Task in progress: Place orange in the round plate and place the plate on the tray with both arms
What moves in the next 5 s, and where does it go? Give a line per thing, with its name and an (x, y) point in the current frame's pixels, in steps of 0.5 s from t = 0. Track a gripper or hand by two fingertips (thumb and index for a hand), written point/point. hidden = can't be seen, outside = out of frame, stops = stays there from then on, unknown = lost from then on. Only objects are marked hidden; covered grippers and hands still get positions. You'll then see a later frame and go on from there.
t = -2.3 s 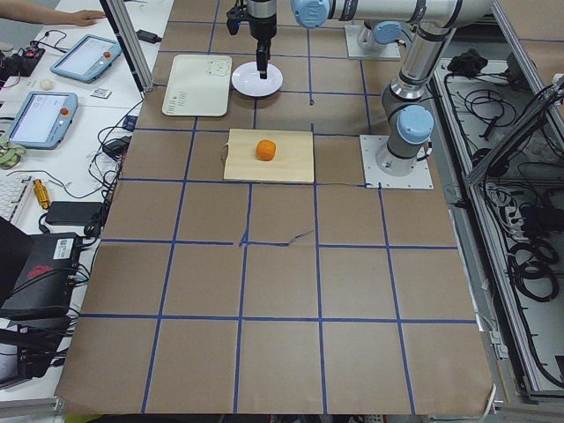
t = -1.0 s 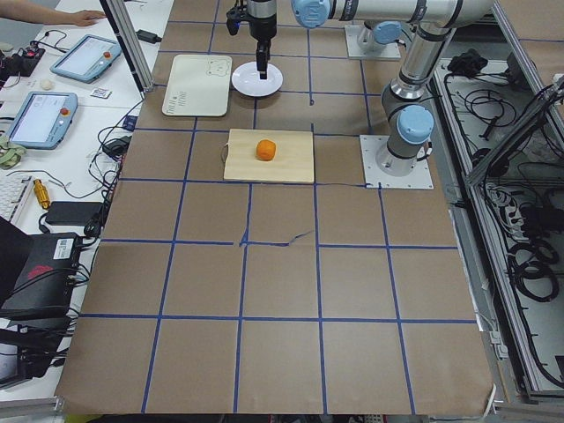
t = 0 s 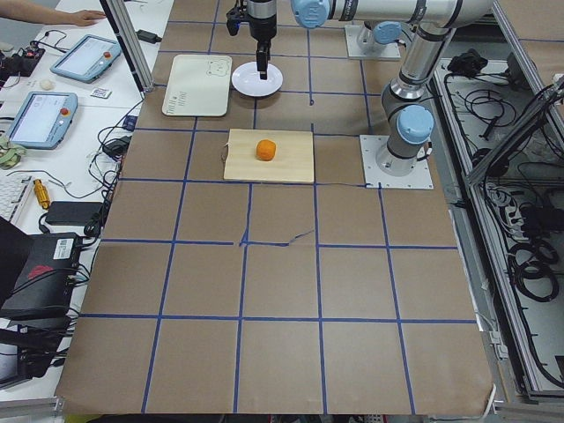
human hand: (95, 22)/(106, 15) (95, 22)/(106, 14) (95, 22)/(106, 14) (95, 22)/(106, 14) (94, 20)/(104, 13) (91, 12)/(98, 7) outside outside outside outside outside
robot's left gripper: (265, 80)/(267, 62) (264, 80)/(267, 62) (265, 80)/(268, 63) (266, 84)/(268, 66) (265, 87)/(267, 69) (265, 98)/(266, 79) (265, 129)/(264, 111) (268, 148)/(267, 129) (268, 157)/(267, 138) (269, 161)/(268, 143) (269, 161)/(268, 147)

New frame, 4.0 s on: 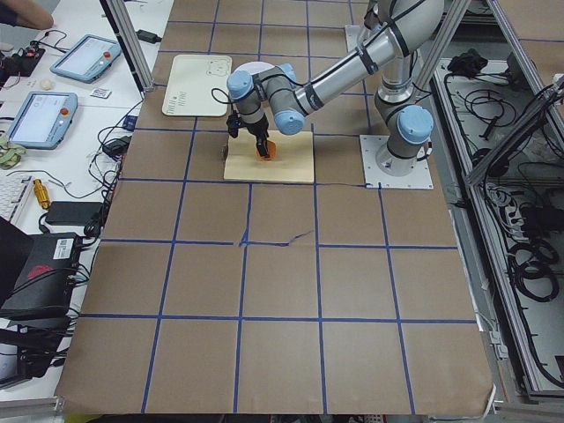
orange: (266, 150) (263, 147) (259, 144) (253, 138) (237, 112) (237, 94) (240, 80) (245, 75) (249, 75) (254, 81) (254, 83)
robot's left gripper: (268, 157)/(267, 139) (269, 161)/(268, 143) (269, 161)/(268, 147) (256, 149)/(255, 134) (237, 125)/(238, 110) (236, 101)/(236, 87) (240, 87)/(239, 73) (247, 85)/(246, 71) (250, 82)/(247, 66) (243, 84)/(242, 67) (233, 94)/(231, 76)

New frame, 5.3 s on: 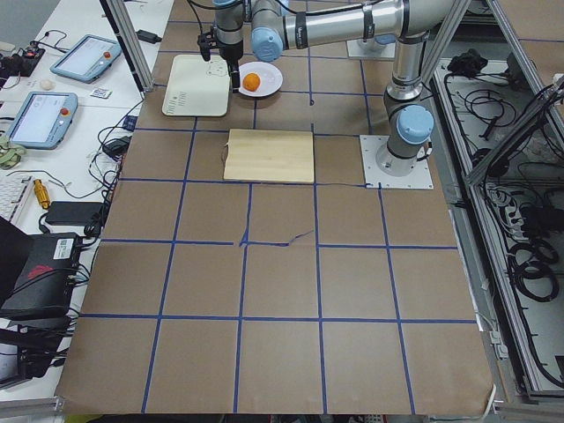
robot's left gripper: (236, 93)/(232, 74) (246, 87)/(240, 69) (249, 83)/(243, 64) (253, 80)/(247, 61) (260, 84)/(256, 65) (264, 87)/(260, 69) stops
robot's right gripper: (240, 8)/outside (241, 27)/(244, 20) (251, 60)/(253, 55) (255, 69)/(257, 65) (249, 65)/(251, 61) (247, 65)/(250, 60) (250, 70)/(253, 65) (253, 73)/(256, 68) (251, 72)/(257, 69) (256, 73)/(262, 71) (259, 74)/(263, 73)

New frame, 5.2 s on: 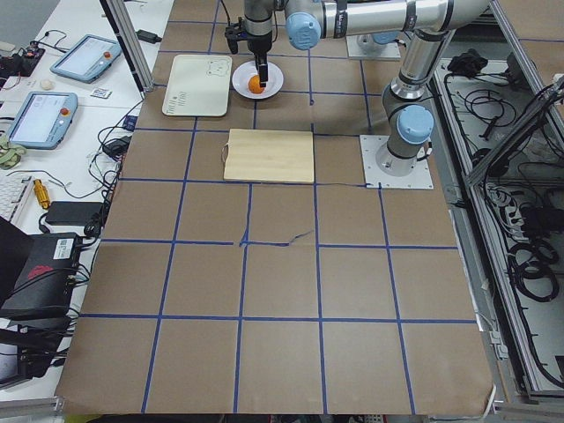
orange: (256, 85) (234, 77) (212, 69) (193, 63) (196, 76) (199, 79) stops
white round plate: (257, 80) (236, 72) (214, 64) (196, 59) (197, 72) (198, 75) stops
robot's left gripper: (263, 88)/(259, 69) (263, 88)/(259, 69) (263, 88)/(259, 69) (263, 88)/(259, 69) (263, 89)/(259, 70) (263, 87)/(260, 69) (264, 82)/(263, 63) (265, 78)/(265, 59) stops
robot's right gripper: (260, 73)/(262, 72) (258, 68)/(259, 68) (234, 51)/(234, 51) (203, 54)/(204, 54) (205, 66)/(205, 66) (202, 60)/(206, 59) (200, 25)/(207, 19) outside outside outside outside

